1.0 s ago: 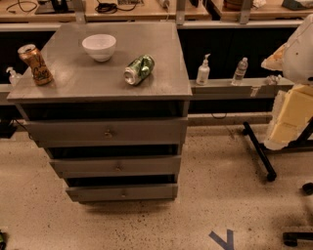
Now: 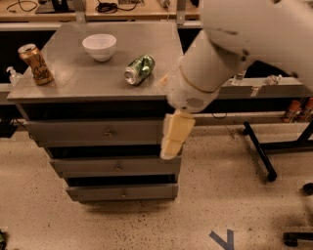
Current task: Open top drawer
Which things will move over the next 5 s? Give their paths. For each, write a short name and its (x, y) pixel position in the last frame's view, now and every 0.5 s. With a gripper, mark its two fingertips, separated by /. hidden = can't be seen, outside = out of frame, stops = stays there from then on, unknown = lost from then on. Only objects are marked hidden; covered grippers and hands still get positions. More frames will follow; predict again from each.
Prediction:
robot gripper: (159, 83)/(166, 157) (159, 87)/(165, 159) (158, 91)/(163, 162) (141, 115)/(149, 173) (143, 112)/(152, 171) (134, 117)/(144, 170) (128, 115)/(139, 165) (125, 111)/(136, 160) (125, 113)/(135, 157) (125, 114)/(134, 153) (126, 117)/(134, 155)

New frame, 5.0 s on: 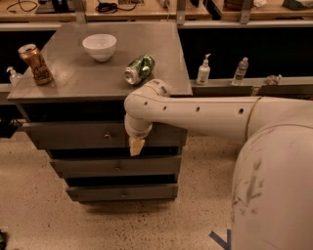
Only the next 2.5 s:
grey top drawer: (108, 125) (106, 133) (104, 143) (102, 155) (101, 161) (101, 163)
robot gripper: (126, 117)/(134, 155) (126, 129)/(136, 165) (125, 145)/(136, 182) (123, 164)/(132, 206) (124, 169)/(133, 215) (127, 168)/(135, 218)

